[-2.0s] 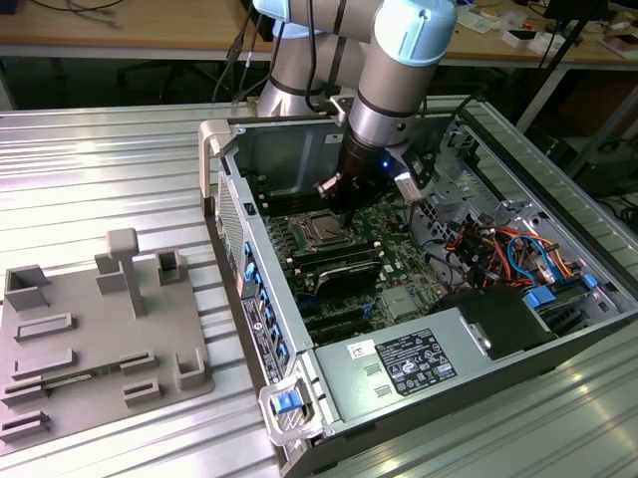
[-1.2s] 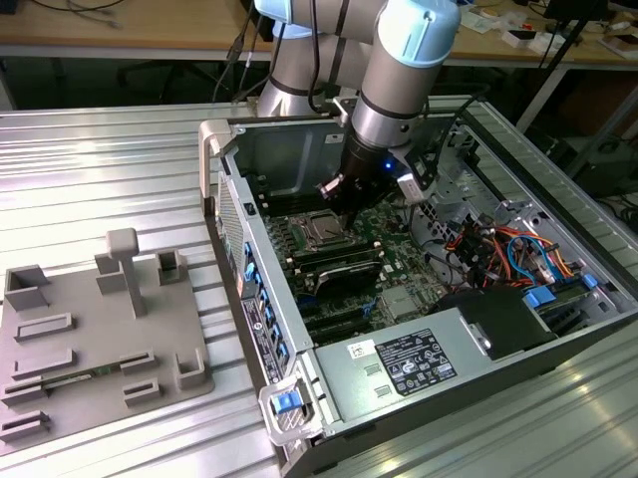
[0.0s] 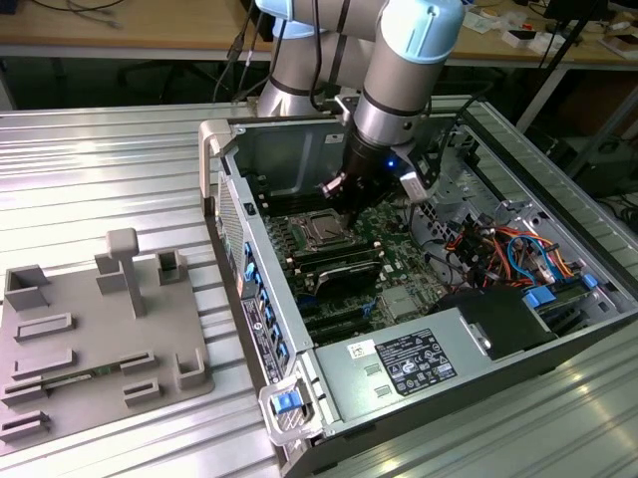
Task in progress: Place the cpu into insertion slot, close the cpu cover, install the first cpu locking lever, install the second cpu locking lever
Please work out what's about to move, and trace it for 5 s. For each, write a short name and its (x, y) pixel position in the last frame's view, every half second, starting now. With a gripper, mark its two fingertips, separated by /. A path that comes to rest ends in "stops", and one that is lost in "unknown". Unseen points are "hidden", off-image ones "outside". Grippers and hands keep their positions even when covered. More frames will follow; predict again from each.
gripper: (350, 220)/(350, 220) (352, 223)/(352, 223) (354, 225)/(353, 225) (356, 226)/(356, 227) (357, 229)/(356, 229) (350, 232)/(350, 232) (346, 233)/(346, 233) (342, 235)/(341, 236) (339, 236)/(338, 236) (335, 238)/(335, 238) (331, 240)/(330, 240)

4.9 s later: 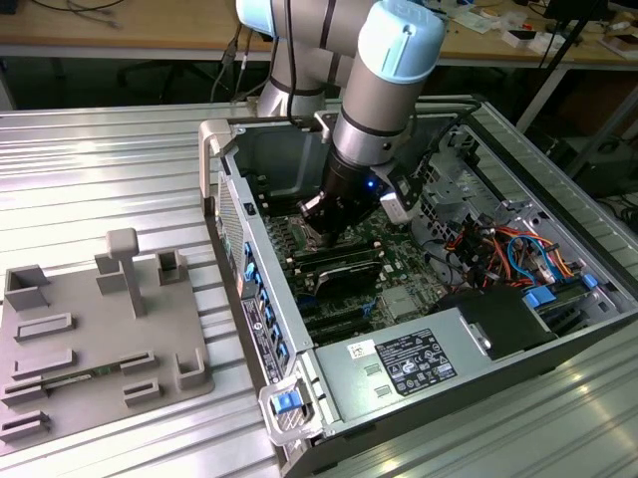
gripper: (332, 239)/(332, 239) (323, 242)/(323, 242) (316, 244)/(316, 244) (316, 244)/(315, 244) stops

